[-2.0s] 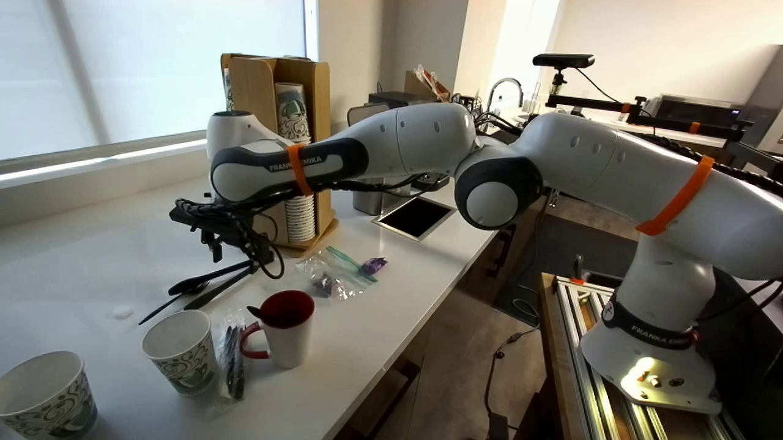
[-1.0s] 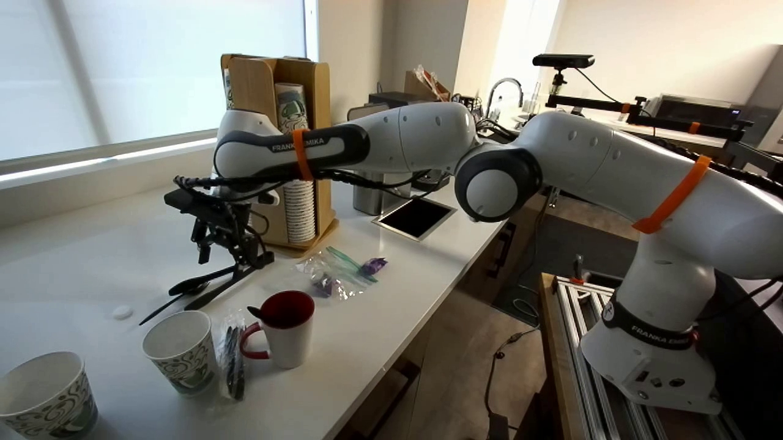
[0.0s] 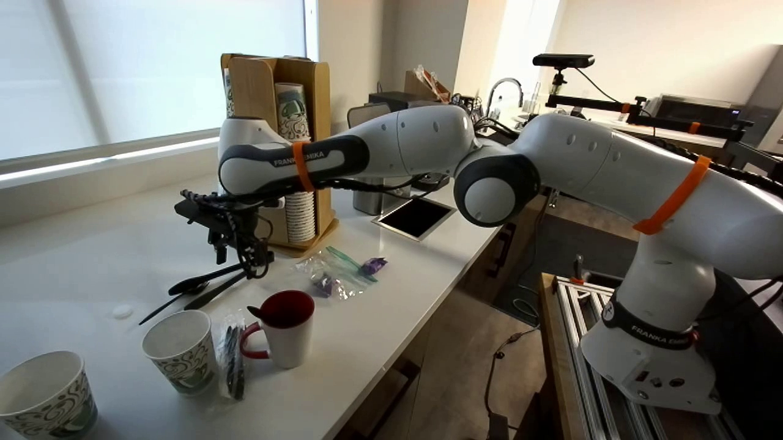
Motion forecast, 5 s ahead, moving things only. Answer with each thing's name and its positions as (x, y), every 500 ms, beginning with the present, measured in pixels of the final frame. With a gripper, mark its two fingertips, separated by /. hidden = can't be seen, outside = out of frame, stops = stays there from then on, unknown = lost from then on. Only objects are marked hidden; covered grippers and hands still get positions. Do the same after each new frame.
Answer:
black plastic spoon: (215, 275) (217, 278) (220, 280) (202, 264) (181, 246) (173, 241) (147, 217) (140, 198) (137, 186) (113, 148) (110, 113)
black plastic fork: (226, 284) (230, 286) (227, 283) (210, 267) (191, 249) (183, 244) (157, 219) (150, 201) (147, 189) (125, 152) (123, 117)
black plastic knife: (175, 301) (177, 304) (184, 312) (168, 302) (148, 291) (148, 284) (130, 263) (128, 246) (131, 237) (117, 213) (117, 187)
gripper: (252, 277)/(224, 263) (254, 282)/(234, 274) (246, 276)/(236, 271) (226, 257)/(215, 251) (203, 241)/(190, 236) (199, 233)/(185, 227) (168, 199)/(152, 194) (162, 182)/(145, 177) (164, 181)/(147, 176) (128, 144)/(107, 141) (121, 94)/(98, 90)

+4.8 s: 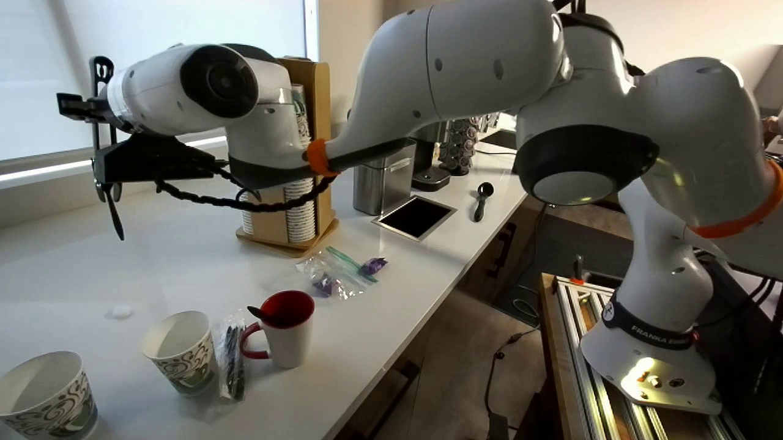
black plastic spoon: (99, 126) (127, 95) (217, 114) (293, 140) (271, 146) (264, 158) (258, 175) (249, 195) (235, 215) (228, 229) (229, 237)
black plastic fork: (111, 130) (141, 97) (229, 116) (302, 144) (279, 150) (274, 160) (268, 175) (258, 194) (243, 213) (237, 227) (238, 235)
black plastic knife: (109, 198) (130, 171) (211, 180) (278, 197) (262, 211) (267, 224) (270, 240) (267, 260) (259, 281) (253, 307) (252, 323)
gripper: (111, 116)/(87, 114) (133, 76)/(109, 71) (227, 103)/(208, 98) (311, 137)/(295, 132) (279, 141)/(262, 138) (270, 147)/(253, 146) (269, 166)/(254, 168) (256, 183)/(241, 187) (235, 200)/(219, 205) (228, 218)/(213, 224) (228, 226)/(213, 234)

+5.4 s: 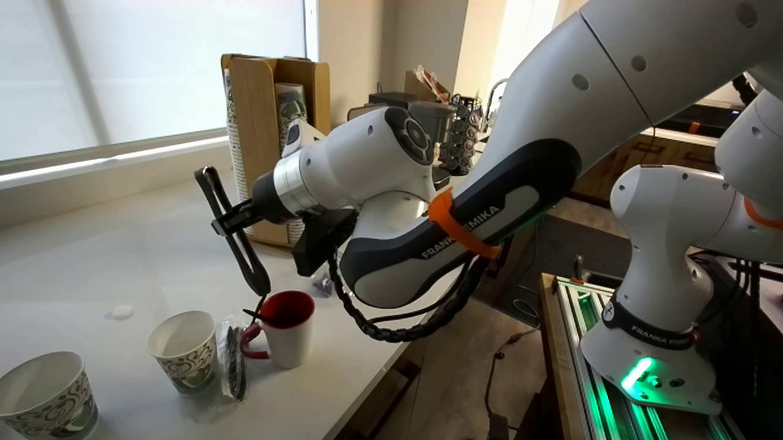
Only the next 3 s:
black plastic spoon: (231, 233) (239, 247) (253, 252) (260, 262) (260, 279) (258, 293) (262, 290)
black plastic fork: (241, 231) (248, 245) (262, 250) (269, 260) (269, 276) (266, 288) (269, 287)
gripper: (231, 222)/(217, 230) (238, 235)/(224, 245) (253, 239)/(240, 248) (257, 250)/(245, 261) (261, 268)/(250, 280) (257, 279)/(243, 297) (264, 247)/(229, 282)

